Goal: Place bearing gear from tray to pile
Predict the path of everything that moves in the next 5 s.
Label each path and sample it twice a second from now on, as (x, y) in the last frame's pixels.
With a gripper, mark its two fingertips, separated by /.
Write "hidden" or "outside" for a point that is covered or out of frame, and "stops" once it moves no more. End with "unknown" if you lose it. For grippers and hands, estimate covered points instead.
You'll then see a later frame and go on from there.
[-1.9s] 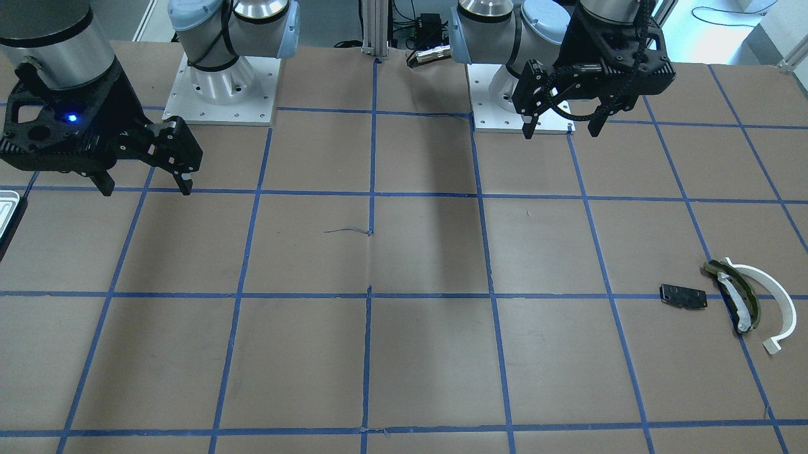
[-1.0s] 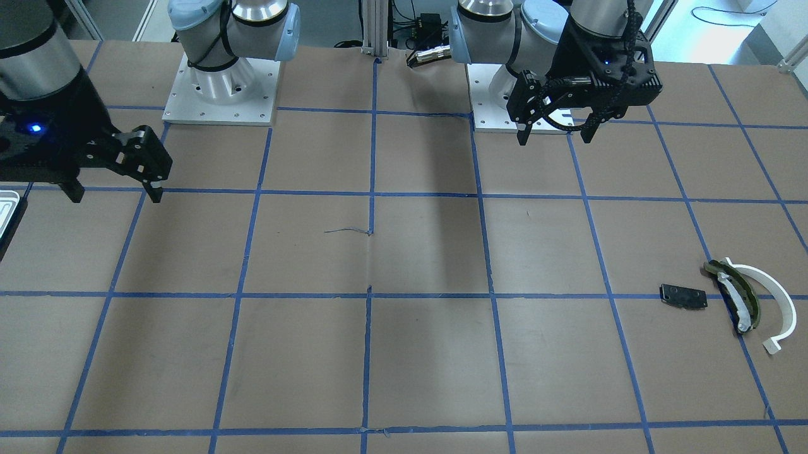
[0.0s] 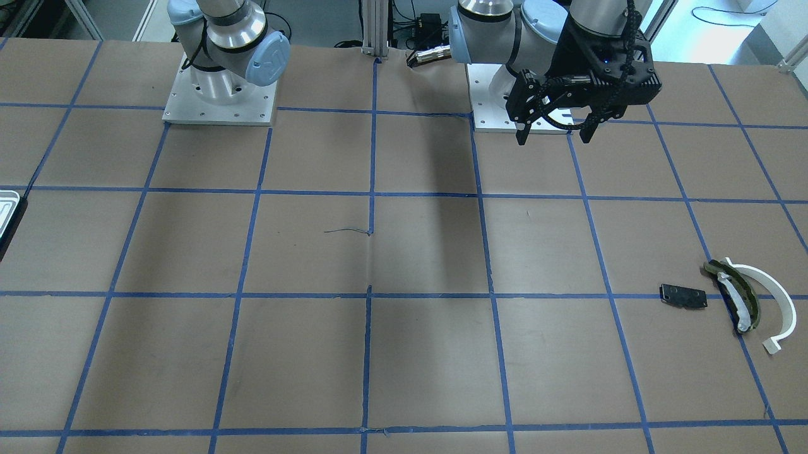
robot's right gripper: outside outside outside outside outside outside outside outside (5, 270)/outside (157, 275)/(143, 273) (288, 267)/(276, 265)

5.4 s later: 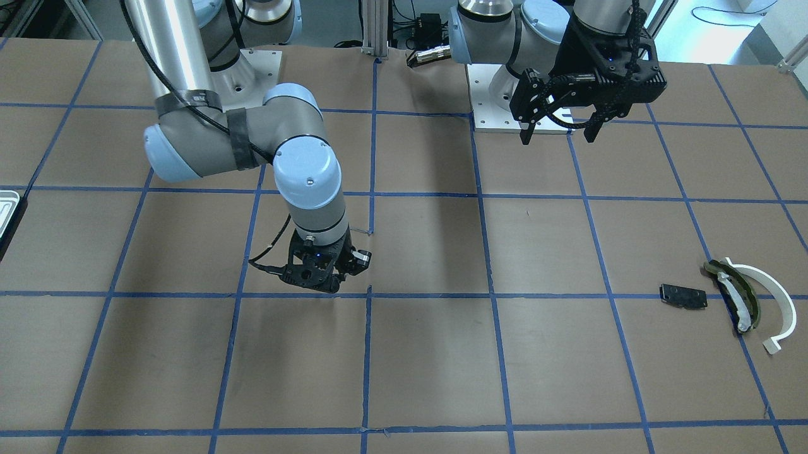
robot's left gripper: (584, 140)/(526, 142) (585, 140)/(526, 141) (584, 140)/(526, 141) (569, 153)/(513, 155) (476, 209)/(423, 210) (429, 248)/(379, 251) (401, 272)/(355, 278) (382, 271)/(340, 279) (382, 273)/(344, 279) (387, 278)/(348, 281) (383, 283)/(351, 285)
robot's right gripper: (342, 274)/(331, 272) (369, 276)/(357, 274) (344, 281)/(300, 275) (184, 279)/(128, 277) (53, 272)/outside outside outside outside outside outside outside

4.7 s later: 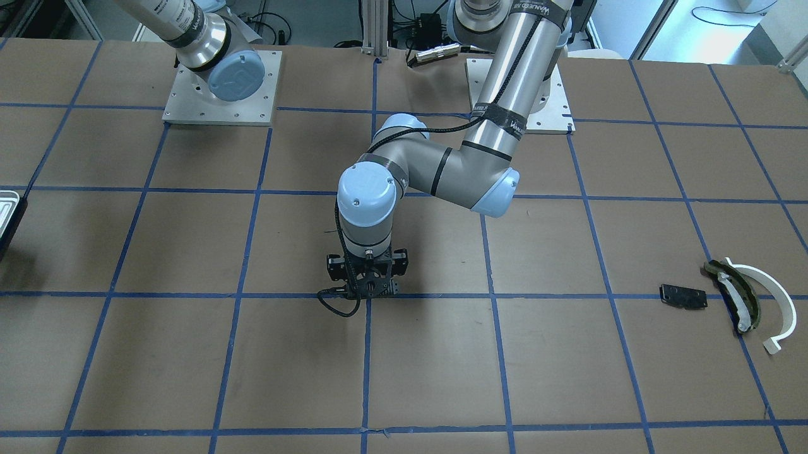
robot's left gripper: (385, 279)/(349, 282) (382, 285)/(351, 287) (373, 286)/(361, 287) (399, 277)/(387, 277) (519, 264)/(505, 265) (654, 258)/(642, 258) (694, 282)/(682, 282) (693, 292)/(681, 291) (689, 309)/(677, 308) (692, 310)/(664, 306) (693, 318)/(653, 314)
robot's right gripper: outside outside (95, 250)/(81, 250) (183, 253)/(169, 252) (266, 250)/(254, 247) (363, 261)/(352, 257) (379, 264)/(365, 260) (365, 268)/(318, 256) (271, 207)/(213, 197) (206, 167)/(142, 163) (211, 166)/(147, 165)

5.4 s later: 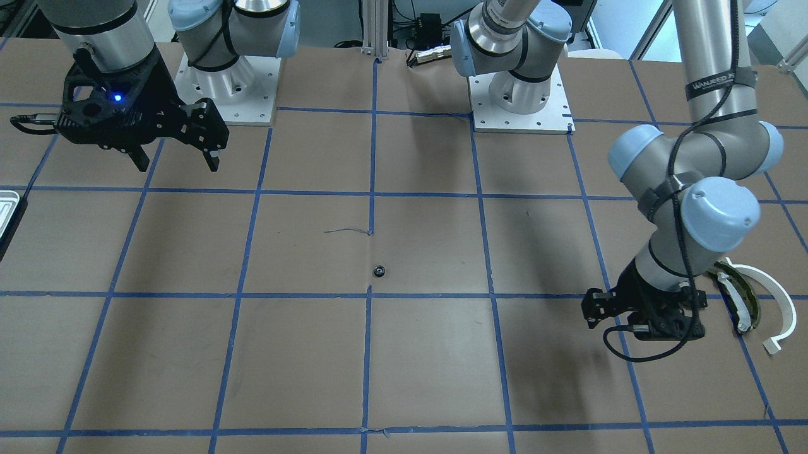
robot's left gripper: (625, 324)/(589, 324) (537, 316)/(493, 324) (443, 294)/(398, 297) (408, 268)/(365, 271) (402, 266)/(368, 269) (400, 270)/(367, 274) (393, 270)/(376, 272) (401, 272)/(390, 273) (512, 278)/(499, 277) (654, 279)/(641, 277) (708, 289)/(696, 286)

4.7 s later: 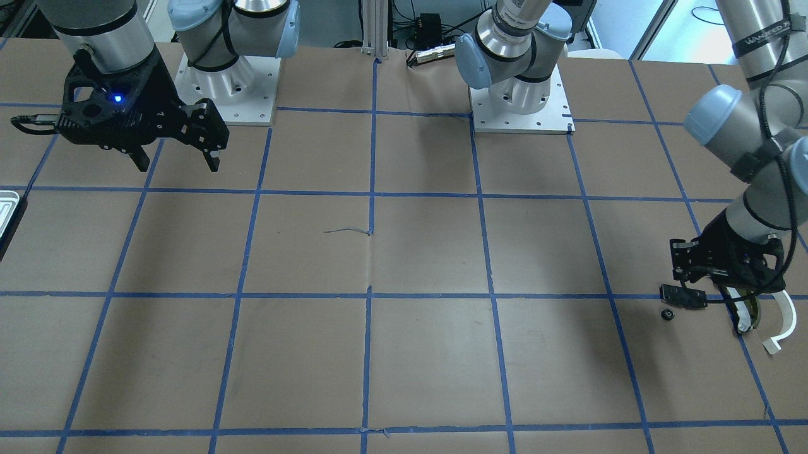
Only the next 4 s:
robot's left gripper: (685, 279)/(672, 277) (710, 294)/(698, 292) (707, 312)/(695, 309) (701, 317)/(685, 313) (717, 311)/(669, 302) (680, 252)/(619, 246) (587, 170)/(525, 166) (597, 172)/(538, 172) (607, 162)/(549, 164)

